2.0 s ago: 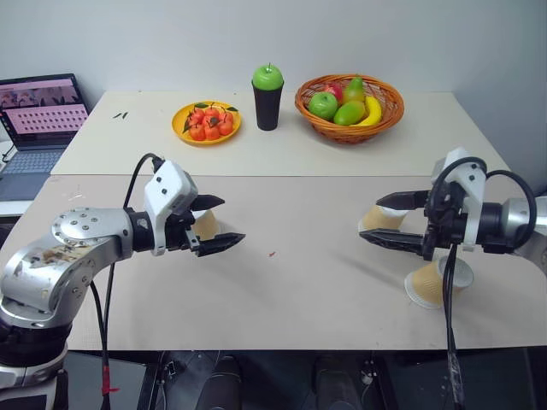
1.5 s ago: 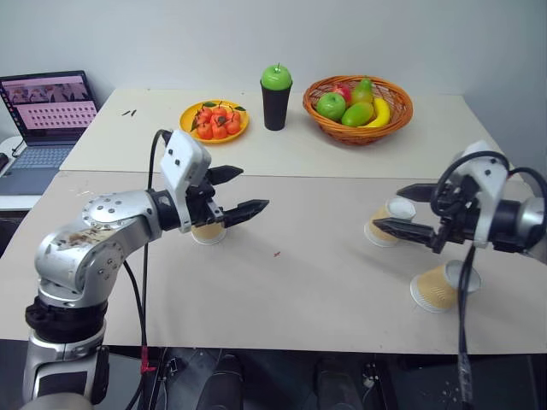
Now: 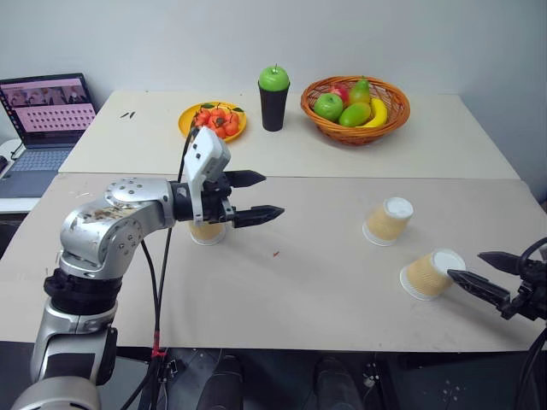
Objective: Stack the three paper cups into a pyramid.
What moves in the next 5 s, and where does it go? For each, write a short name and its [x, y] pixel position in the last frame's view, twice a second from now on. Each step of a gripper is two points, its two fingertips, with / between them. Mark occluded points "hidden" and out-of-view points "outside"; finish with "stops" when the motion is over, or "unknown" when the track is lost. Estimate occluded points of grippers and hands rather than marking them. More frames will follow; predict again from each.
brown paper cup: [432, 274] [426, 274] [428, 270] [375, 254] [322, 238] [290, 230] [279, 238] [280, 243] stops
brown paper cup: [387, 221] [387, 221] [387, 221] [382, 222] [377, 223] stops
left gripper: [285, 209]/[267, 178] [284, 208]/[264, 176] [279, 210]/[260, 178] [265, 220]/[243, 188] [250, 230]/[226, 198] [249, 247]/[224, 213] [246, 254]/[221, 218] [243, 254]/[220, 218] [244, 251]/[224, 215] [249, 248]/[230, 211] [252, 244]/[233, 208]
right gripper: [447, 272]/[478, 255] [418, 272]/[446, 255] [417, 264]/[444, 249] [364, 253]/[387, 229] [312, 241]/[330, 210] [276, 233]/[293, 201] [266, 237]/[279, 206] [298, 216]/[311, 186] [374, 213]/[390, 185] [403, 238]/[420, 215] [376, 222]/[393, 202]

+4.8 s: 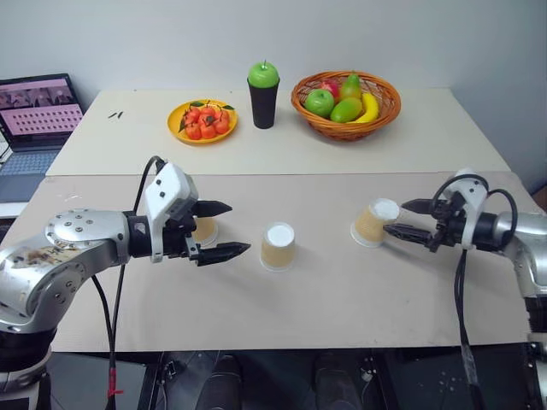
brown paper cup: [375, 223] [375, 220] [351, 234] [330, 243] [318, 246] [314, 247] [315, 247] [317, 248] stops
left gripper: [251, 245]/[232, 208] [254, 243]/[233, 207] [257, 237]/[237, 201] [259, 232]/[238, 197] [258, 231]/[237, 196] [253, 234]/[231, 200] [227, 239]/[201, 212] [201, 245]/[171, 223] [193, 242]/[160, 225] [206, 218]/[173, 204] [213, 204]/[182, 193]
right gripper: [383, 227]/[400, 206] [367, 215]/[382, 196] [342, 232]/[352, 208] [321, 244]/[327, 218] [307, 248]/[313, 221] [307, 251]/[314, 218] [333, 228]/[341, 195] [359, 205]/[369, 173] [377, 206]/[384, 173] [383, 218]/[388, 183] [389, 225]/[394, 188]

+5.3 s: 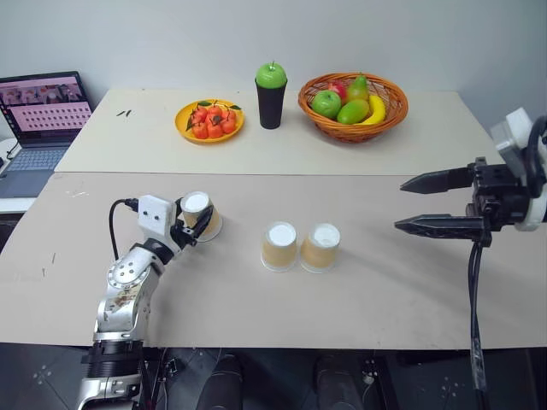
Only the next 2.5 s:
brown paper cup: [202, 216] [234, 165] [305, 186] [307, 211] [305, 218] [303, 218]
left gripper: [213, 205]/[184, 197] [250, 159]/[220, 140] [323, 185]/[304, 150] [325, 211]/[309, 177] [325, 222]/[314, 184] [328, 207]/[316, 171]
right gripper: [394, 225]/[399, 188] [385, 230]/[392, 192] [374, 251]/[388, 216] [368, 260]/[384, 225] [369, 253]/[385, 218] [370, 250]/[385, 217]

